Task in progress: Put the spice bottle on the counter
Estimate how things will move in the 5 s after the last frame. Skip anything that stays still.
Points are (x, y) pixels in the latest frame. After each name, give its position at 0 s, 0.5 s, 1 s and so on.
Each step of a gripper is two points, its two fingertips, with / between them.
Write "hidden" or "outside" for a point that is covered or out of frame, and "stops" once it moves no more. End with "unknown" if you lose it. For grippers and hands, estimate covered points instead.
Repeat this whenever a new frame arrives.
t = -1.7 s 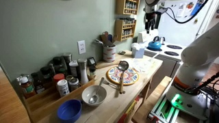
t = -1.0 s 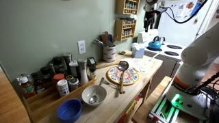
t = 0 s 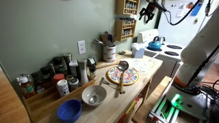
gripper: (146, 23)/(140, 20) (144, 22)/(137, 18) (142, 21)/(135, 17) (136, 21)/(130, 16) (134, 22)/(129, 16) (132, 22)/(128, 17) (131, 23)/(127, 17) (129, 22)/(127, 18) (129, 22)/(127, 18) (130, 20)/(128, 17) (132, 18)/(130, 14)

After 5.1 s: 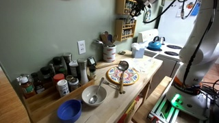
glass spice bottle with black cap: (129, 19) (129, 18) (131, 19) (133, 23) (134, 28) (133, 33) (131, 36) (127, 43) (124, 50) (122, 53) (122, 54)
gripper: (132, 17)/(130, 14) (132, 17)/(130, 13) (134, 17)/(132, 14) (137, 21)/(134, 18) (137, 27)/(133, 24) (136, 32)/(132, 30) (135, 33)/(130, 31) (130, 40)/(125, 38) (127, 47)/(122, 45) (125, 51)/(120, 49) (124, 52)/(120, 50)

